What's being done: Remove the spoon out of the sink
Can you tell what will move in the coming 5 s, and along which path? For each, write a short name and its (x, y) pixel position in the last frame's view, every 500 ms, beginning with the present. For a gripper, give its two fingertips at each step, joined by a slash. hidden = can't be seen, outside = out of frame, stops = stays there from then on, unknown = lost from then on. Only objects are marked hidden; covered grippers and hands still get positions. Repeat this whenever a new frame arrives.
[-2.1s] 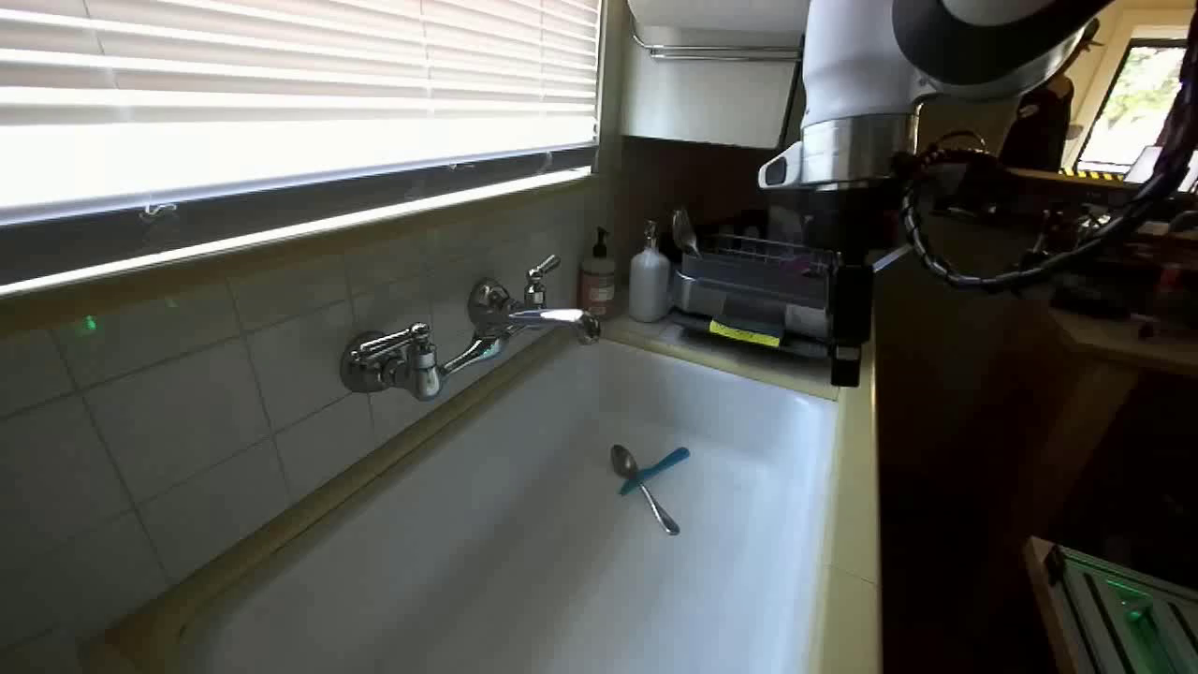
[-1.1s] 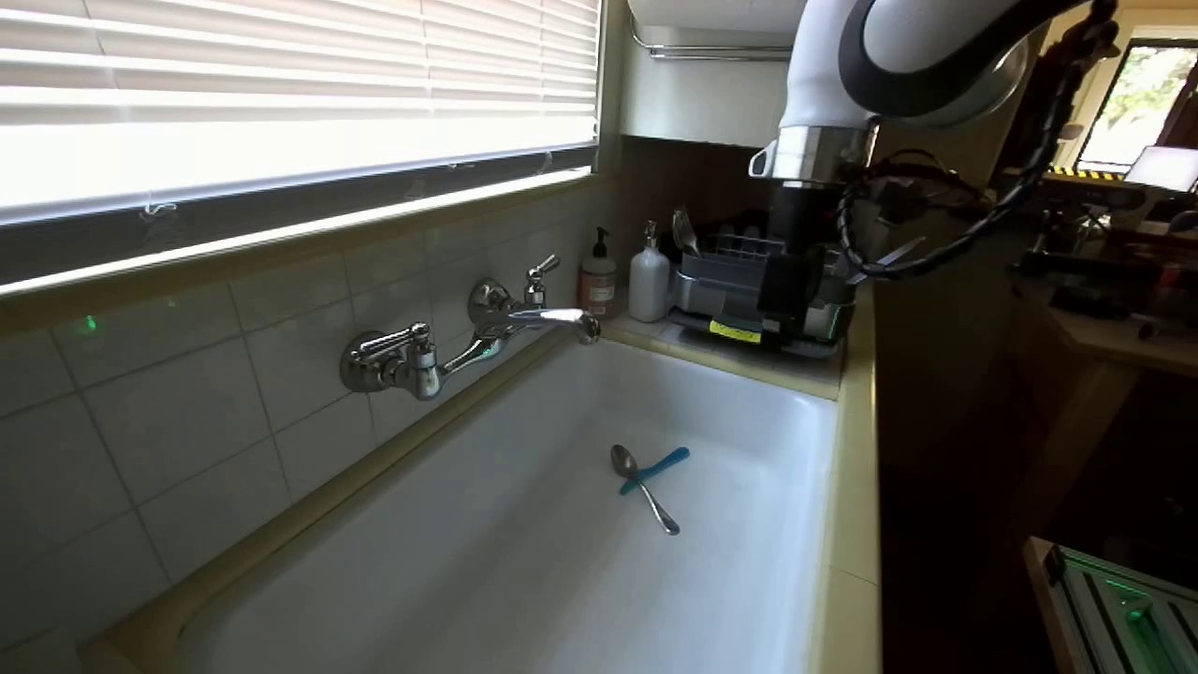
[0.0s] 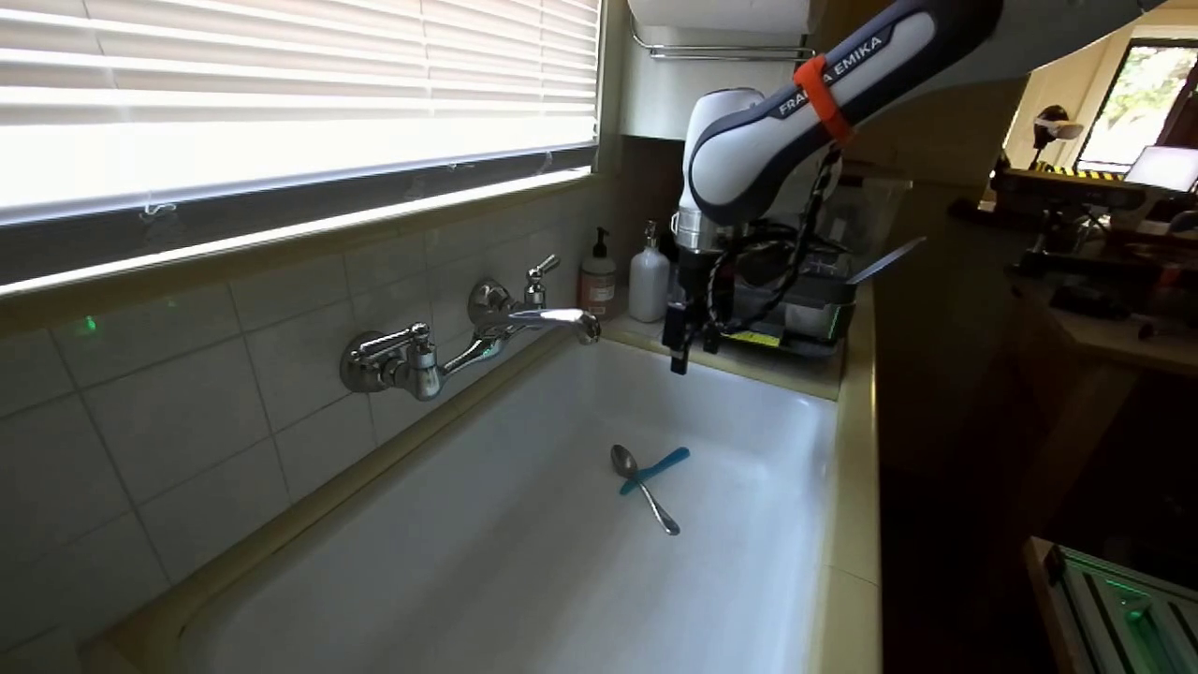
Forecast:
gripper: (710, 353)/(681, 373) (705, 339)/(675, 362) (692, 356)/(668, 383) (674, 368)/(661, 397) (654, 390)/(648, 419) (643, 407)/(641, 435) (636, 412)/(637, 441) (625, 421)/(632, 452) (619, 430)/(629, 463) stops

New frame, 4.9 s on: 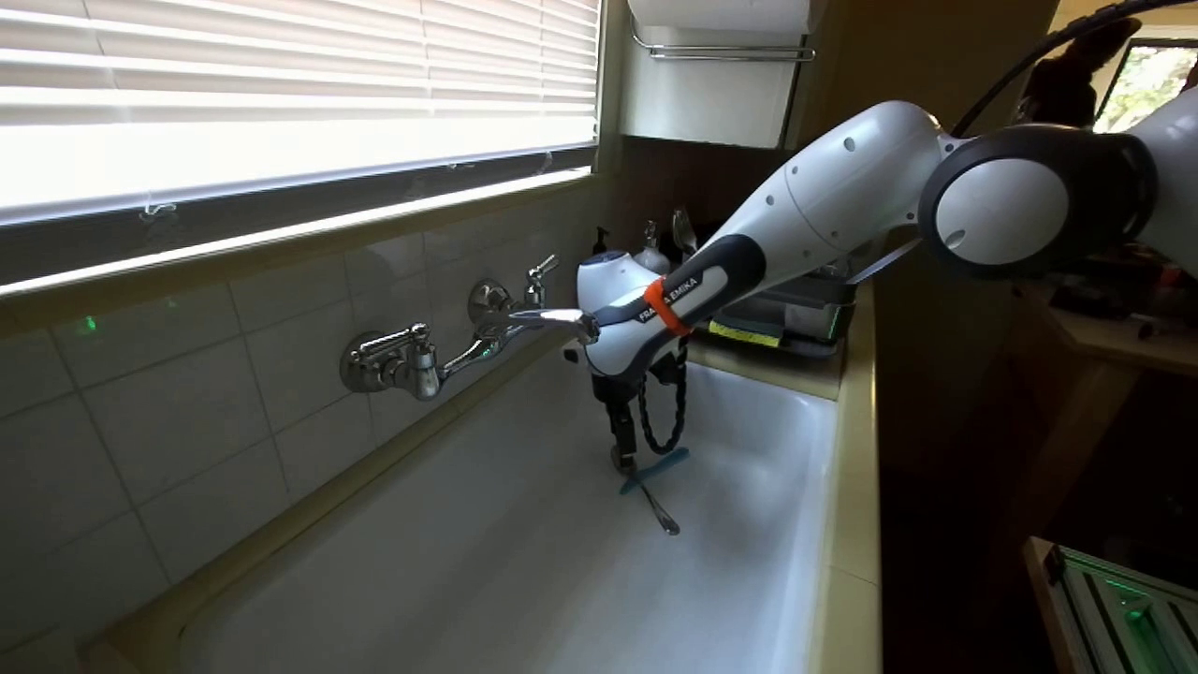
metal spoon: (644, 489) (644, 489) (648, 494) (649, 502) (648, 499) (630, 489) (607, 482) (604, 484) stops
gripper: (618, 433)/(629, 464) (617, 440)/(629, 470) (619, 455)/(628, 476) (622, 461)/(625, 467) (619, 454)/(621, 460) (615, 433)/(615, 438) (601, 401)/(599, 407) (599, 387)/(595, 396) (618, 395)/(597, 423) (627, 394)/(601, 427) (617, 419)/(585, 446)

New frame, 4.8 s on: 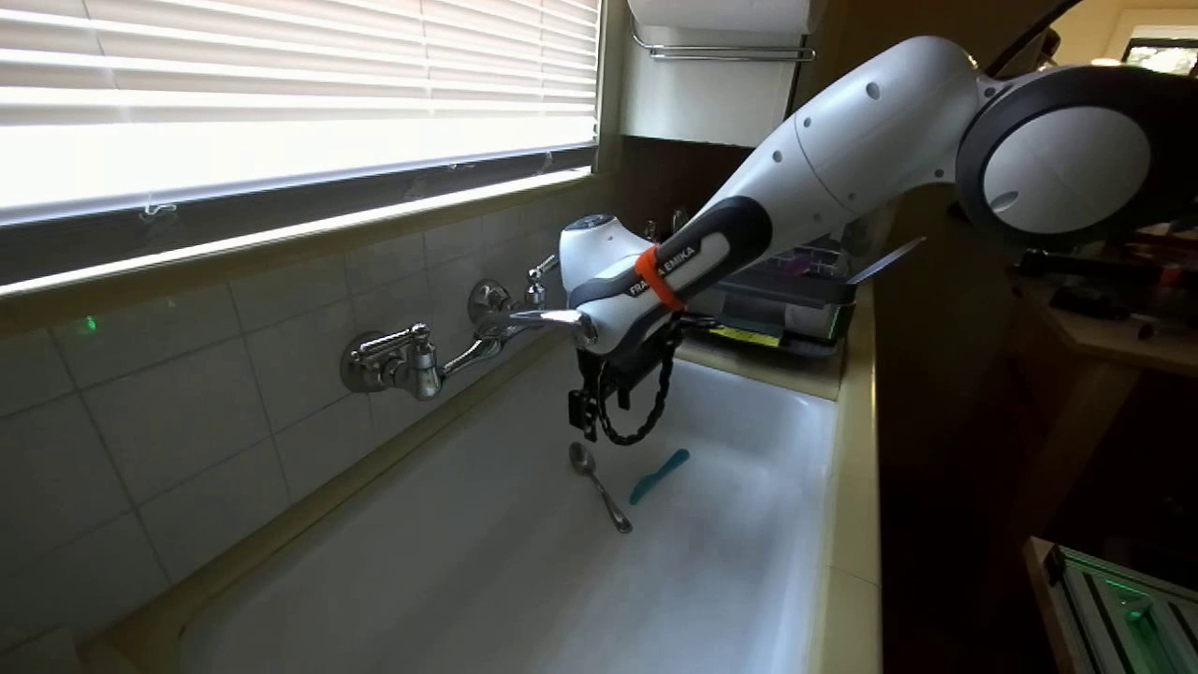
gripper: (624, 407)/(595, 437) (608, 428)/(573, 453) (600, 439)/(563, 462) (588, 452)/(565, 467) (581, 453)/(564, 464) (587, 450)/(562, 465) (589, 447)/(555, 467) (584, 447)/(554, 466) (577, 453)/(559, 465) stops

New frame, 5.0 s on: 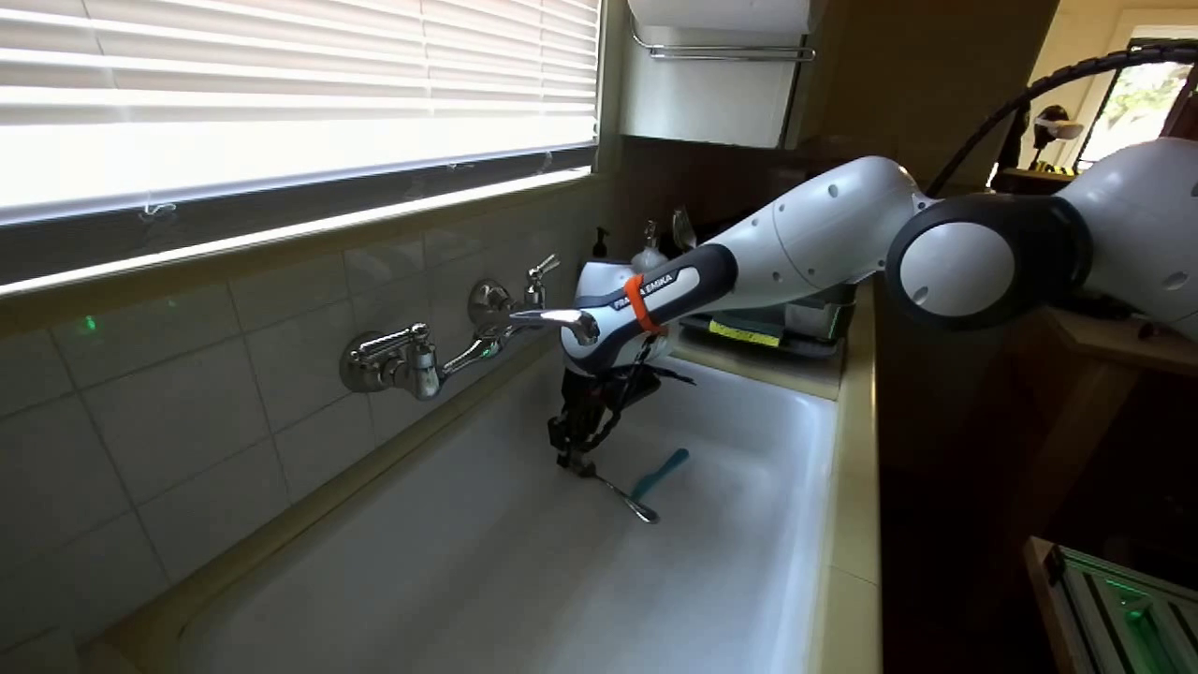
metal spoon: (614, 489) (619, 492) (623, 494) (623, 494) (623, 494) (623, 494) (627, 493) (629, 492) (628, 488) (622, 476) (606, 452)
gripper: (576, 458)/(565, 465) (595, 458)/(576, 470) (609, 446)/(577, 466) (628, 453)/(599, 478) (631, 463)/(605, 489) (625, 480)/(614, 491) (622, 486)/(619, 489) (627, 477)/(611, 491) (621, 477)/(615, 482) (618, 476)/(615, 478) (598, 440)/(595, 442)

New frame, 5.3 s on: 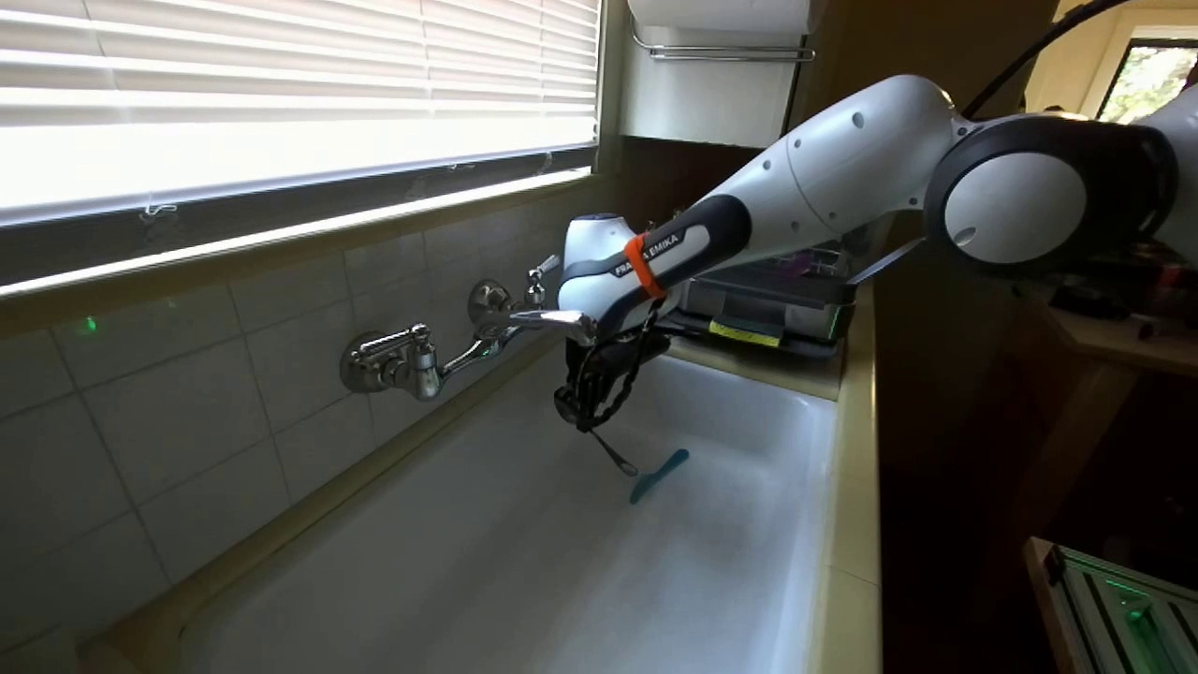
metal spoon: (595, 436) (590, 422) (618, 416) (653, 404) (679, 380) (692, 347) (704, 318) (715, 302) (722, 289) (727, 276) (732, 264)
gripper: (588, 427)/(585, 429) (579, 412)/(575, 414) (613, 402)/(609, 404) (657, 392)/(652, 393) (679, 366)/(674, 367) (693, 332)/(688, 333) (707, 304)/(702, 304) (728, 287)/(722, 287) (726, 288)/(721, 287) (726, 287)/(721, 286) (737, 259)/(732, 259)

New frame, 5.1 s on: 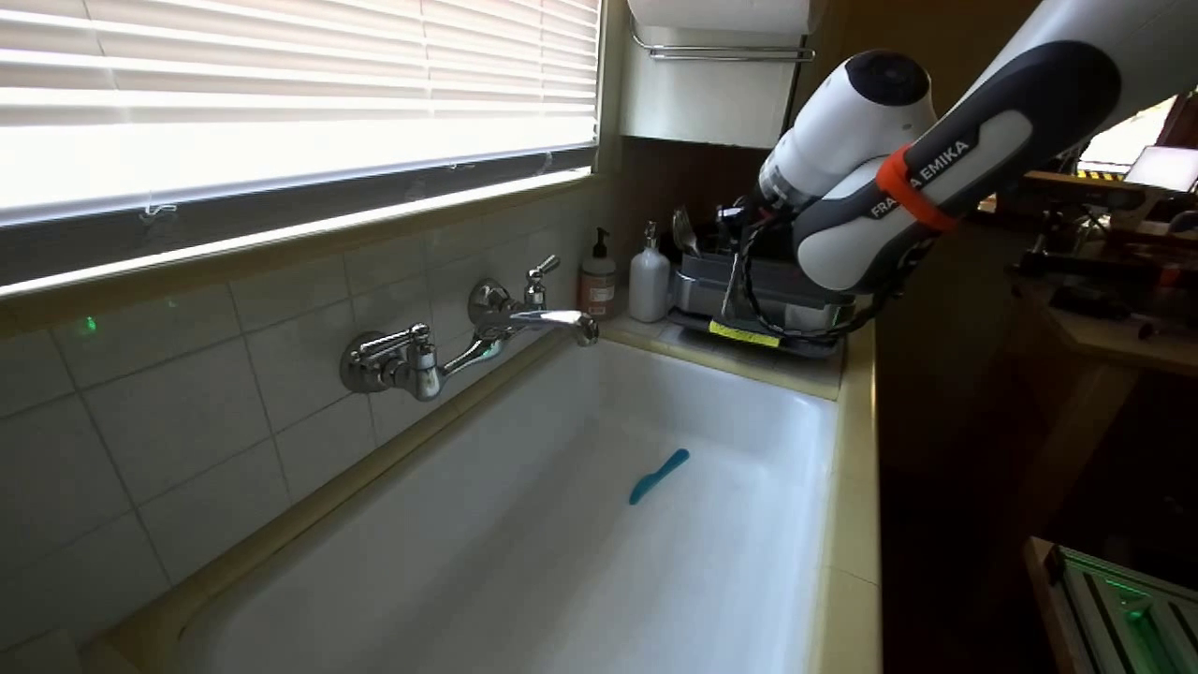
metal spoon: (734, 260) (746, 234) (761, 220) (769, 215) (766, 214) (756, 229) (742, 247) (728, 264) stops
gripper: (739, 252)/(734, 252) (752, 223)/(747, 222) (770, 207)/(765, 206) (782, 197)/(776, 196) (779, 195)/(774, 195) (772, 211)/(767, 211) (771, 225)/(755, 225) (784, 220)/(740, 220) (775, 219)/(725, 218) (756, 240)/(706, 239) (761, 279)/(711, 282)

